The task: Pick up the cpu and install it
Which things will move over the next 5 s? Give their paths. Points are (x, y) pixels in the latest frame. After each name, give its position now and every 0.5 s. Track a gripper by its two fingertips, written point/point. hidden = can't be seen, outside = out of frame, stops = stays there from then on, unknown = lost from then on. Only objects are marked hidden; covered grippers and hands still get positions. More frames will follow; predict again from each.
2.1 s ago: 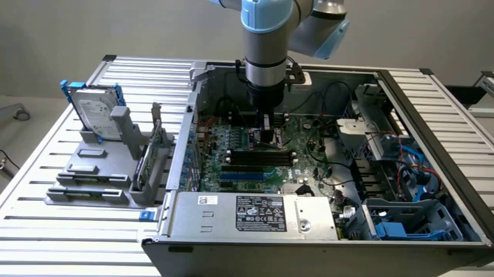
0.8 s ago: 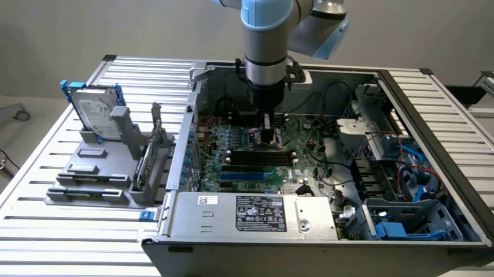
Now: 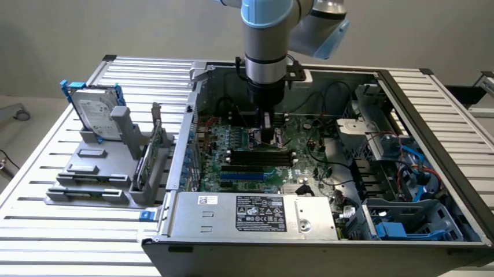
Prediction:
gripper: (266, 144)/(265, 130) (267, 142)/(265, 128) (267, 140)/(265, 126) (267, 137)/(266, 125) (267, 132)/(266, 126) (267, 127)/(267, 126) (269, 122)/(269, 122) (275, 120)/(275, 119) (285, 118)/(285, 118) (295, 117)/(295, 117) (305, 116)/(305, 116)

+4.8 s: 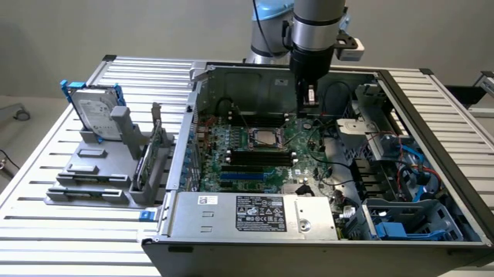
metal CPU socket retention frame: (291, 134) (291, 134) (291, 134) (291, 134) (291, 134) (290, 133) (289, 132) (287, 131) (284, 130) (282, 129) (278, 129)
gripper: (301, 116)/(301, 116) (307, 116)/(307, 116) (307, 119)/(307, 119) (306, 122)/(306, 122) (306, 123)/(306, 123) (305, 123)/(304, 123) (303, 124)/(303, 124) (300, 125)/(300, 125) (297, 126)/(297, 125) (294, 126)/(294, 126) (289, 126)/(289, 126)

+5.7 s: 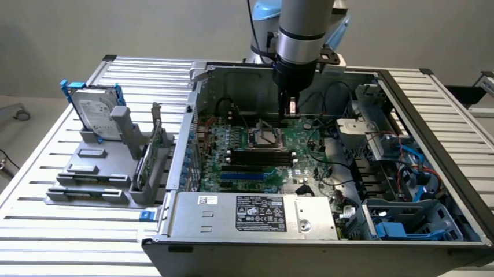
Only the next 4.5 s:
gripper: (283, 126)/(283, 126) (277, 126)/(277, 126) (272, 126)/(272, 126) (268, 126)/(268, 126) (265, 126)/(265, 126) (261, 126)/(261, 126) (258, 127)/(258, 127) (256, 128)/(256, 128) stops

